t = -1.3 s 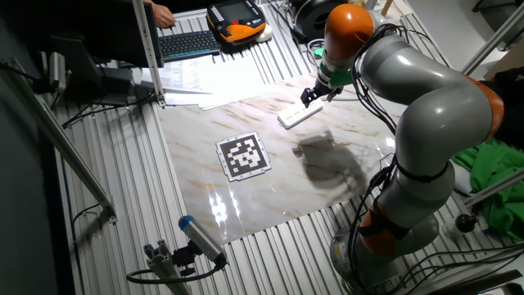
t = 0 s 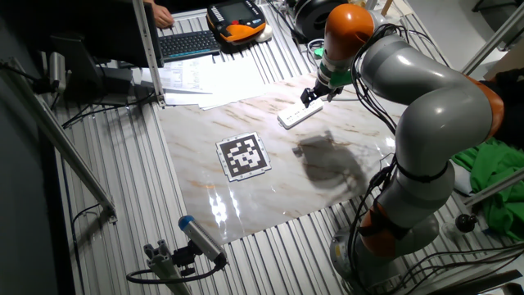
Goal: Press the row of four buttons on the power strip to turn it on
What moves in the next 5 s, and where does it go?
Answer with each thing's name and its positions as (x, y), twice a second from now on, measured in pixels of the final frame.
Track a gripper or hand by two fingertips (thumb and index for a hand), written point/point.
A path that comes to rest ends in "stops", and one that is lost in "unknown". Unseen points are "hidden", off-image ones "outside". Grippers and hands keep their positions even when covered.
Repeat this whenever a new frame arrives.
gripper: (306, 106)/(327, 100) (306, 106)/(327, 100) (306, 106)/(327, 100) (306, 106)/(327, 100) (306, 106)/(327, 100) (306, 106)/(327, 100) (308, 107)/(324, 101) (313, 107)/(319, 103) stops

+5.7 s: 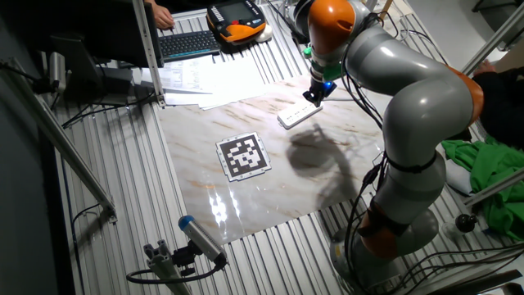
hand on the right: (485, 62)/(477, 65) (485, 70)/(477, 74) (485, 71)/(477, 75) (485, 71)/(477, 75) (485, 70)/(477, 75) (485, 71)/(477, 75) (481, 74)/(473, 79) (478, 75)/(471, 82) (466, 77)/(458, 80) (459, 80)/(449, 78) (459, 80)/(449, 78)
gripper: (316, 105)/(316, 105) (316, 105)/(316, 105) (316, 105)/(316, 105) (316, 105)/(316, 105) (316, 105)/(316, 105) (315, 104)/(315, 104) (304, 102)/(304, 102) (295, 104)/(295, 104) (294, 107)/(294, 107) (290, 108)/(296, 107) (286, 107)/(299, 108)

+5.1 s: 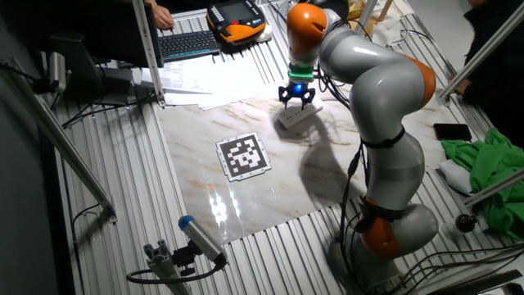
hand on the right: (458, 80)/(449, 78) (464, 80)/(458, 87) stops
gripper: (285, 107)/(299, 108) (285, 106)/(301, 110) (283, 107)/(302, 113) (285, 109)/(303, 117) (285, 112)/(303, 120) (285, 112)/(303, 121) (285, 113)/(303, 122) (284, 113)/(302, 122) (285, 113)/(303, 121) (288, 106)/(306, 114) (288, 104)/(307, 112)

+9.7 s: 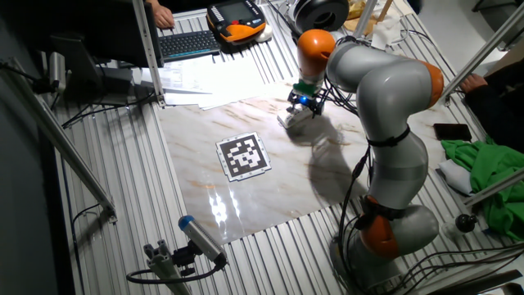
gripper: (293, 108)/(311, 116) (292, 109)/(310, 118) (295, 106)/(313, 114) (298, 101)/(317, 109) (301, 102)/(319, 109) (301, 103)/(319, 110) (300, 104)/(318, 112) (300, 105)/(318, 113) (301, 100)/(320, 107) (305, 100)/(323, 107) (306, 101)/(324, 108)

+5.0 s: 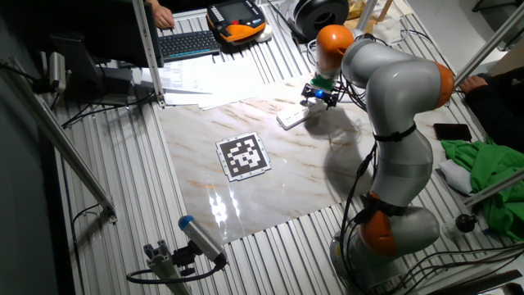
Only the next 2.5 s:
gripper: (306, 101)/(324, 108) (307, 102)/(325, 109) (307, 102)/(325, 109) (300, 101)/(319, 107) (298, 98)/(315, 103) (295, 102)/(304, 103)

